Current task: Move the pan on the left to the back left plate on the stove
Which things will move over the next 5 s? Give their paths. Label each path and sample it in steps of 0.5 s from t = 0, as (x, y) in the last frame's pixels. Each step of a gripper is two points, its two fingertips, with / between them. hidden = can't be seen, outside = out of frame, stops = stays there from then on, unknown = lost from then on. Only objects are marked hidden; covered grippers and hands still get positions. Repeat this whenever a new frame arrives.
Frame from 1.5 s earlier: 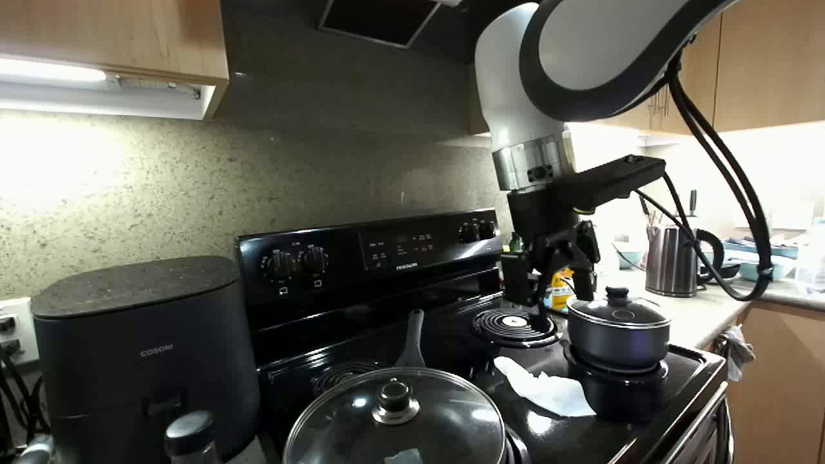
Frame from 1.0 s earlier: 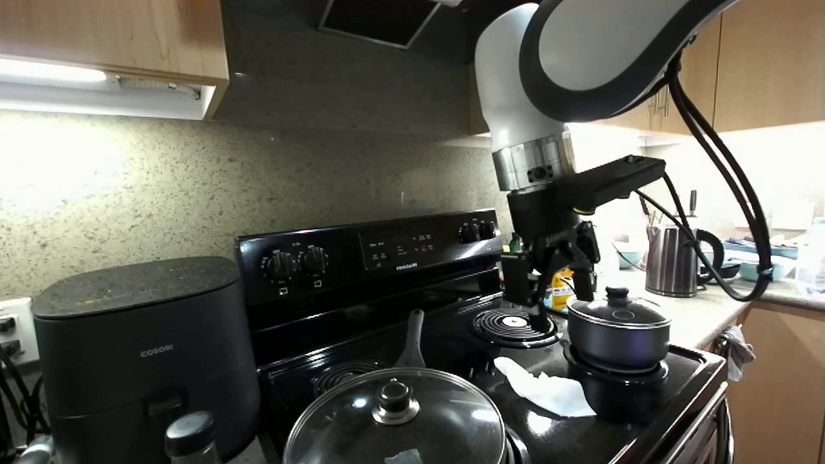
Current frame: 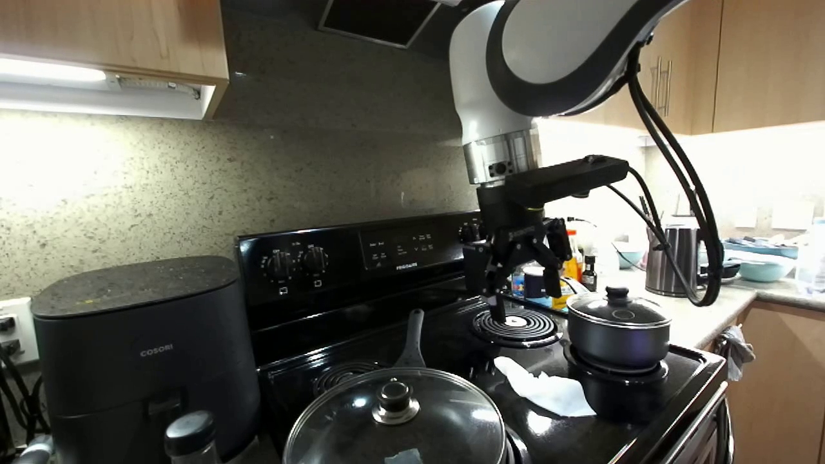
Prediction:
gripper: (553, 296)/(502, 319) (538, 303)/(482, 321) (478, 322)/(423, 331) (472, 327)/(418, 335) (437, 339)/(388, 343) (439, 330)/(393, 334) (450, 341)/(405, 346) (445, 361)/(412, 365) (432, 367)/(422, 368) (413, 354)/(409, 354) (402, 354)/(395, 354)

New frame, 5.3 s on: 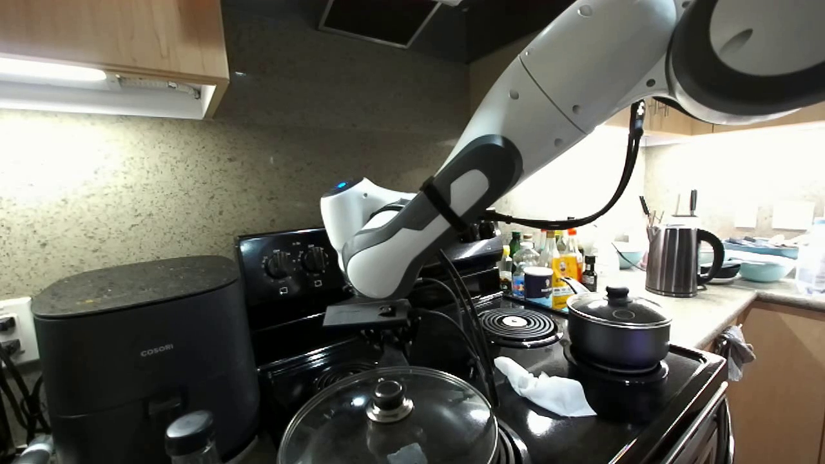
black frying pan with glass lid: (389, 428) (389, 428) (389, 428) (382, 422) (374, 405) (368, 400) (362, 395) stops
gripper: (406, 353)/(389, 354) (411, 361)/(371, 363) (416, 371)/(380, 373) (417, 365)/(387, 365) (417, 349)/(390, 347) (406, 336)/(383, 330) (398, 319)/(376, 312) (400, 321)/(366, 311) (408, 332)/(371, 324) (419, 342)/(384, 335) (415, 343)/(391, 338)

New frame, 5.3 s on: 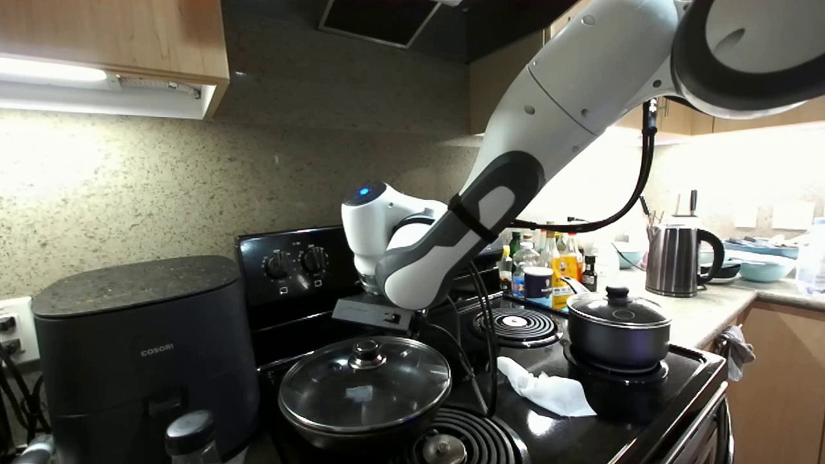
black frying pan with glass lid: (366, 391) (360, 379) (358, 376) (358, 376) (358, 376) (358, 376) (358, 376) (358, 376) (353, 373) (341, 367) (340, 367)
gripper: (413, 340)/(389, 335) (405, 326)/(384, 318) (406, 314)/(386, 304) (405, 318)/(373, 303) (406, 329)/(376, 311) (402, 328)/(372, 308) (413, 337)/(381, 322) (413, 334)/(395, 327) (399, 319)/(396, 318) (397, 306)/(396, 305) (398, 305)/(396, 304)

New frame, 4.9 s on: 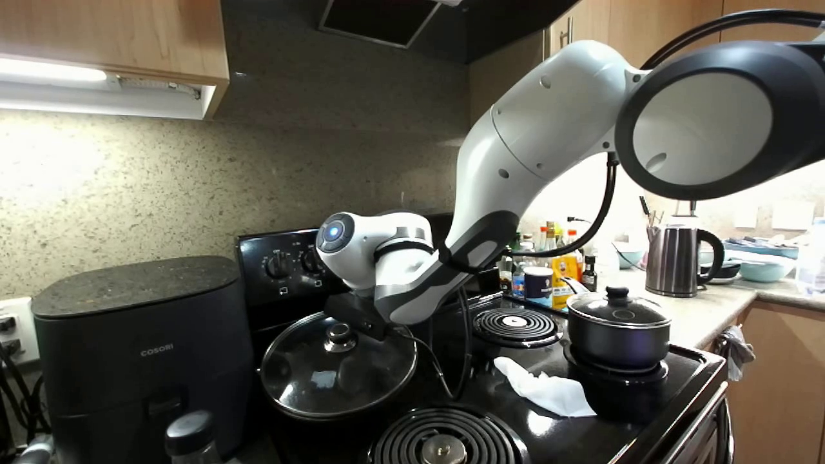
gripper: (398, 305)/(396, 304) (412, 309)/(398, 303) (423, 308)/(396, 296) (405, 302)/(376, 287) (394, 278)/(364, 260) (395, 273)/(365, 255) (373, 288)/(339, 271) (360, 292)/(320, 275) (338, 318)/(293, 300) (289, 396)/(225, 377) (315, 426)/(247, 416)

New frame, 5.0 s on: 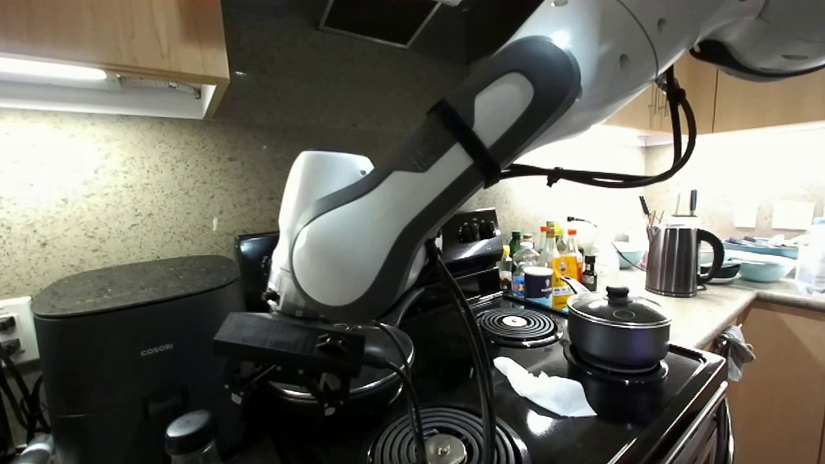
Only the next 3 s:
gripper: (315, 426)/(247, 416) (332, 435)/(270, 429) (331, 414)/(275, 404) (337, 402)/(286, 389) (305, 414)/(248, 397) (271, 317)/(218, 286) (297, 284)/(249, 253)

